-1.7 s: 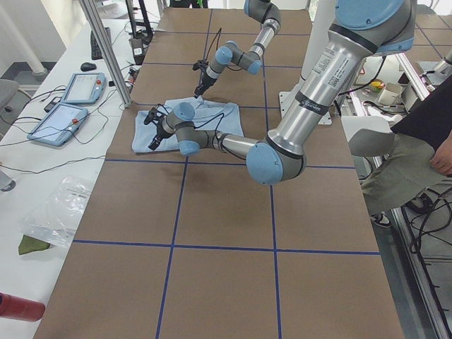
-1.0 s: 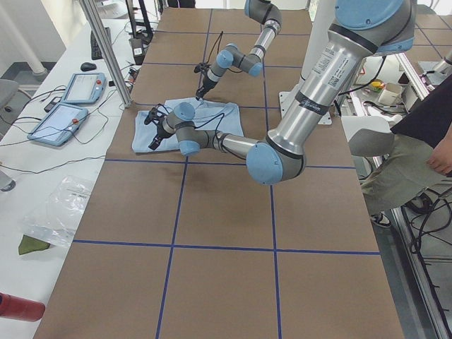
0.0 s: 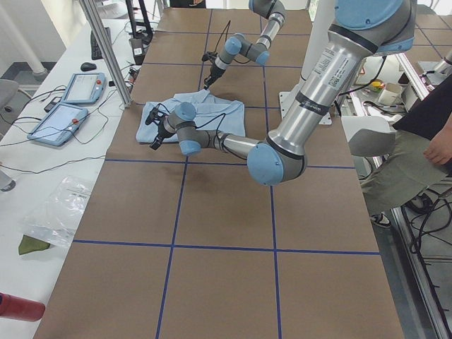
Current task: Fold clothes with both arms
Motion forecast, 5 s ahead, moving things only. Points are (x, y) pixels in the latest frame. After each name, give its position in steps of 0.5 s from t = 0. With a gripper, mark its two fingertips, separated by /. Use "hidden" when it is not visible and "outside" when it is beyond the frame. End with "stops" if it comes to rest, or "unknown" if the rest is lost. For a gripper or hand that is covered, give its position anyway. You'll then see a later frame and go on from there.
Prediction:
light blue shirt: (191, 118) (195, 112) stops
robot's left gripper: (152, 147)/(159, 133) (153, 147)/(160, 133) (157, 146)/(164, 133) (154, 155)/(165, 143) (155, 173)/(169, 161) stops
robot's right gripper: (206, 88)/(206, 88) (212, 82)/(212, 82) (210, 85)/(213, 80) (206, 88)/(208, 78) (205, 104)/(205, 90) (214, 107)/(212, 93) (218, 108)/(215, 94) (218, 108)/(216, 94) (218, 108)/(216, 94) (218, 105)/(215, 91) (216, 100)/(213, 85)

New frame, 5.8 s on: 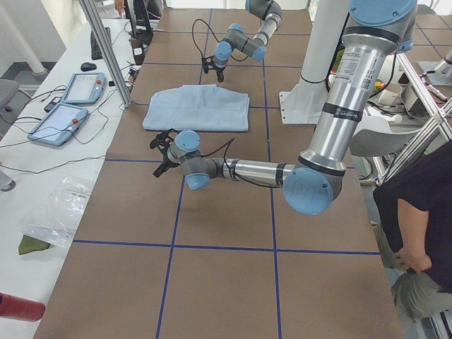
robot's left gripper: (158, 174)/(172, 161) (163, 165)/(174, 151) (197, 149)/(204, 132) (231, 133)/(232, 117) (245, 129)/(243, 114) (244, 131)/(242, 120) (244, 132)/(242, 122) (243, 131)/(242, 122) (243, 127)/(243, 125) stops
robot's right gripper: (219, 80)/(216, 66) (219, 68)/(215, 56) (223, 66)/(222, 58) (225, 66)/(228, 61) (226, 67)/(229, 63) (227, 68)/(229, 63) (227, 68)/(229, 64) (227, 68)/(230, 64) (229, 70)/(231, 65) (234, 79)/(240, 75) (240, 93)/(248, 89)

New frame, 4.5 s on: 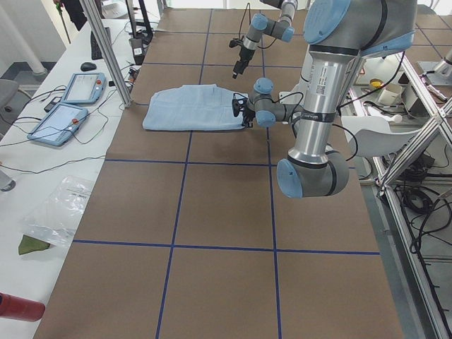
light blue shirt: (197, 110) (197, 110) (197, 110) (197, 110) (197, 110) (197, 110) (199, 110) (205, 109) (210, 107) (214, 107) (215, 110)
robot's left gripper: (243, 125)/(243, 125) (242, 124)/(242, 124) (242, 124)/(242, 124) (242, 124)/(242, 124) (242, 124)/(242, 124) (242, 124)/(242, 124) (242, 124)/(242, 124) (243, 122)/(243, 122) (250, 99)/(250, 99) (265, 82)/(265, 82) (262, 87)/(262, 87)
robot's right gripper: (234, 78)/(240, 74) (240, 93)/(248, 89) (241, 99)/(250, 94) (243, 100)/(251, 96) (243, 101)/(251, 97) (243, 102)/(250, 99) (245, 101)/(247, 101) (243, 98)/(243, 98) (247, 83)/(247, 83) (259, 71)/(259, 71) (257, 72)/(257, 72)

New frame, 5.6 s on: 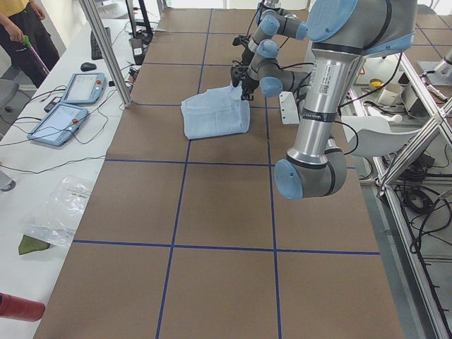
light blue shirt: (215, 112) (213, 113) (211, 115) (209, 116) (206, 116) (203, 117) stops
robot's left gripper: (241, 100)/(241, 100) (222, 108)/(222, 108) (204, 116)/(204, 116) (196, 124)/(196, 124) (191, 126)/(191, 126) (186, 125)/(186, 125) (179, 128)/(179, 127) (180, 130)/(184, 118) stops
robot's right gripper: (234, 79)/(234, 79) (215, 87)/(215, 87) (204, 92)/(205, 92) (201, 95)/(201, 95) (195, 99)/(196, 99) (193, 97)/(193, 97) (188, 98)/(192, 94) (189, 96)/(195, 87) (207, 94)/(213, 86) (218, 99)/(223, 89) (221, 101)/(226, 92)

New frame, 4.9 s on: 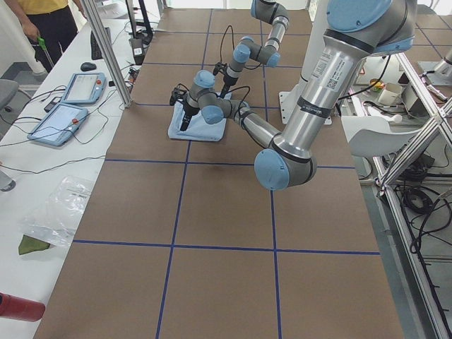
robot's left gripper: (182, 130)/(187, 117) (185, 132)/(189, 119) (197, 137)/(201, 124) (204, 144)/(207, 132) (206, 152)/(209, 140) (206, 149)/(211, 137) (204, 146)/(211, 134) (195, 170)/(208, 157) (196, 223)/(210, 204) (208, 253)/(216, 228) (222, 265)/(228, 238)
robot's right gripper: (221, 100)/(225, 91) (220, 99)/(225, 91) (215, 90)/(219, 82) (213, 86)/(218, 78) (213, 86)/(218, 78) (210, 81)/(214, 73) (204, 59)/(205, 51) (207, 29)/(206, 21) (225, 7)/(223, 1) (243, 6)/(242, 0) (243, 7)/(243, 2)

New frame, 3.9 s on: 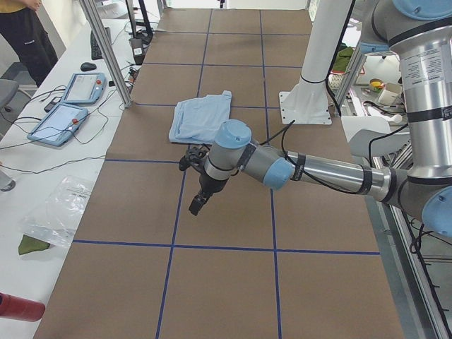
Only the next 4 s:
robot's left gripper: (194, 214)/(209, 197) (206, 252)/(215, 227) (220, 264)/(228, 238) (221, 256)/(225, 230) (218, 250)/(223, 224) stops
robot's right gripper: (222, 9)/(219, 2) (242, 6)/(241, 0) stops

